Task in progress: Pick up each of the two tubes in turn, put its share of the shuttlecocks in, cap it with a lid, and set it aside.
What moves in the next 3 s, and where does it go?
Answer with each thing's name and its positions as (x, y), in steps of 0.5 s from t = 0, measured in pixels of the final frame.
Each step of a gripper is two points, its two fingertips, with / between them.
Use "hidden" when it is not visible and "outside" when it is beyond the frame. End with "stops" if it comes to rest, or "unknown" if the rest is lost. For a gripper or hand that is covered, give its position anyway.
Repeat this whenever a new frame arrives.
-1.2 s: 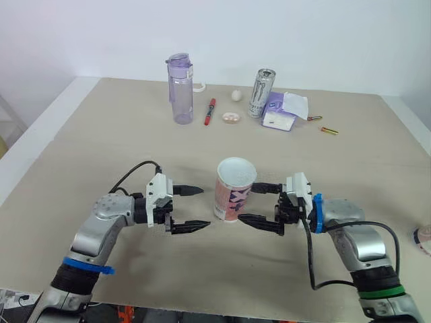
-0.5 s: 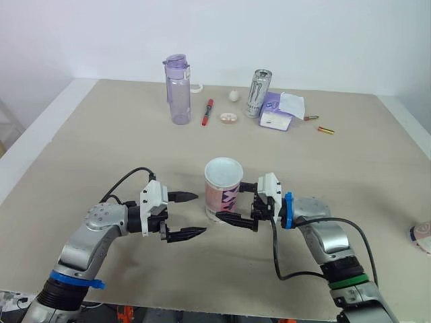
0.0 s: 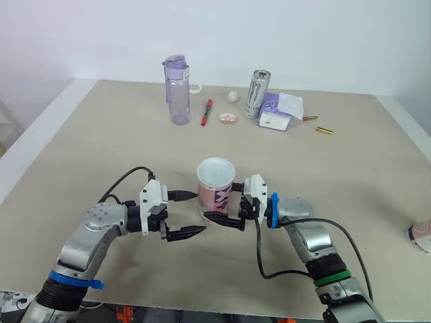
pink patterned shuttlecock tube with white lid: (215, 189) (216, 188) (231, 186) (297, 176) (329, 179) (360, 182) (379, 184)
left gripper: (198, 195)/(207, 227) (198, 195)/(206, 227) (198, 195)/(207, 228) (201, 196)/(209, 229) (205, 196)/(213, 230) (209, 196)/(217, 231) (212, 196)/(219, 231)
right gripper: (213, 185)/(203, 214) (211, 185)/(199, 212) (222, 182)/(207, 207) (284, 168)/(263, 188) (315, 174)/(291, 191) (346, 179)/(320, 194) (364, 182)/(337, 196)

